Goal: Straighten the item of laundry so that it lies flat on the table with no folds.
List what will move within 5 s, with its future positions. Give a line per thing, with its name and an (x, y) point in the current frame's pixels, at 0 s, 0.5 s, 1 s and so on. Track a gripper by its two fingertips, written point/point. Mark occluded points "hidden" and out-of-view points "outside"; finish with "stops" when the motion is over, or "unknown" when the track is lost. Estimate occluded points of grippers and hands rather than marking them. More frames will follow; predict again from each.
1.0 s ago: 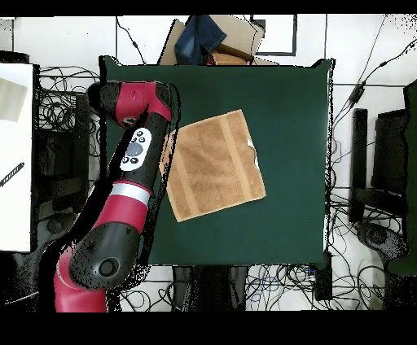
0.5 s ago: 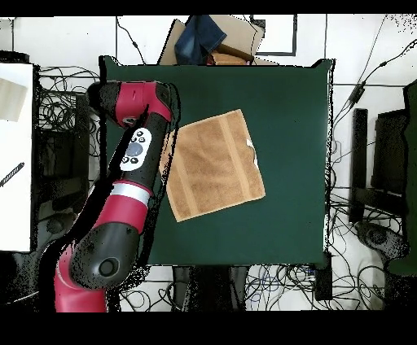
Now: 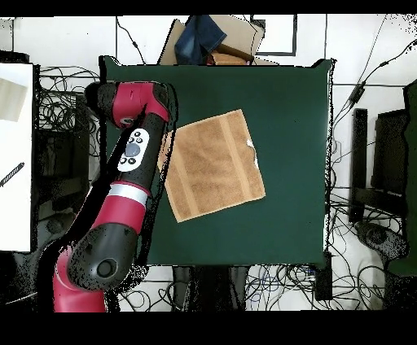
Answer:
gripper: (155, 138)/(151, 148) (154, 138)/(151, 148) (158, 130)/(154, 141) (168, 115)/(162, 127) (200, 109)/(194, 123) (259, 125)/(254, 139) (287, 139)/(282, 153) (307, 138)/(304, 153) (318, 123)/(320, 139) (315, 123)/(319, 138) (314, 122)/(318, 138)

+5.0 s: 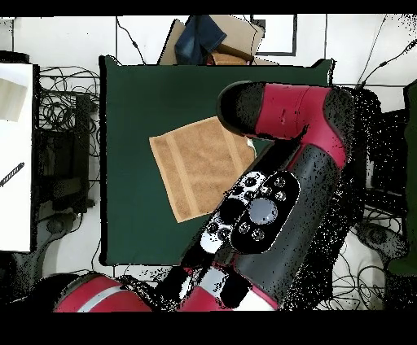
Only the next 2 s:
gripper: (314, 122)/(318, 138) (314, 121)/(317, 136) (325, 118)/(328, 134) (321, 117)/(324, 133) (312, 115)/(316, 131)

